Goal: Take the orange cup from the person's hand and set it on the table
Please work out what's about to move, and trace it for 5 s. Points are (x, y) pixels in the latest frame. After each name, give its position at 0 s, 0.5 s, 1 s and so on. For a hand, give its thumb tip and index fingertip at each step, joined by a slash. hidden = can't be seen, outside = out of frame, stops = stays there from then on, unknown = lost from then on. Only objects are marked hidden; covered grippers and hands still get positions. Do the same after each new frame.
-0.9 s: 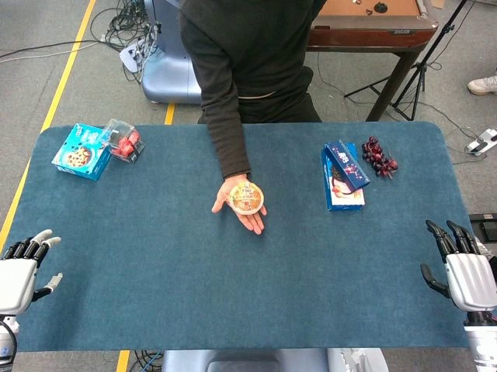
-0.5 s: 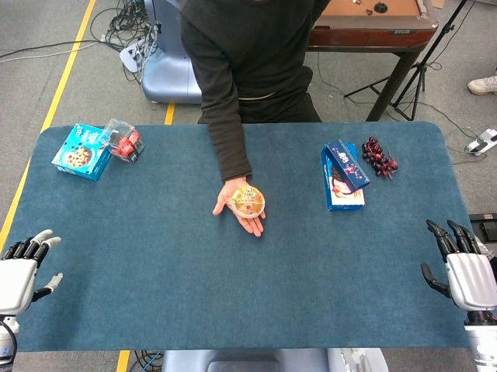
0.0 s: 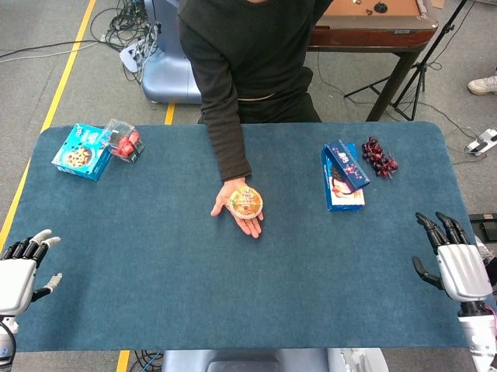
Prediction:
orange jelly cup: (245, 203) (245, 206) (245, 206) (244, 206) (244, 206) (243, 205) (244, 205) (255, 203) (288, 209) (309, 215) (309, 216)
left robot hand: (61, 275)/(59, 239) (58, 277)/(57, 241) (57, 277)/(55, 241) (53, 279)/(51, 243) (49, 280)/(46, 244) (47, 281)/(44, 245) (47, 281)/(43, 246) (47, 281)/(44, 246) (51, 281)/(49, 245) stops
right robot hand: (415, 257)/(416, 214) (361, 246)/(351, 199) (308, 243)/(287, 193) (274, 237)/(249, 190) (252, 231)/(227, 185) (245, 225)/(225, 182) (245, 222)/(228, 193) (256, 220)/(239, 190) (289, 226)/(273, 196) (309, 232)/(294, 202) (312, 232)/(296, 198)

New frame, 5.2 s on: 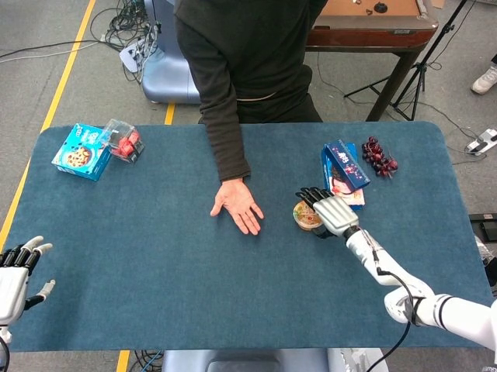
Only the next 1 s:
right robot hand: (313, 230)/(296, 194) (356, 222)/(348, 180) (406, 242)/(408, 196)

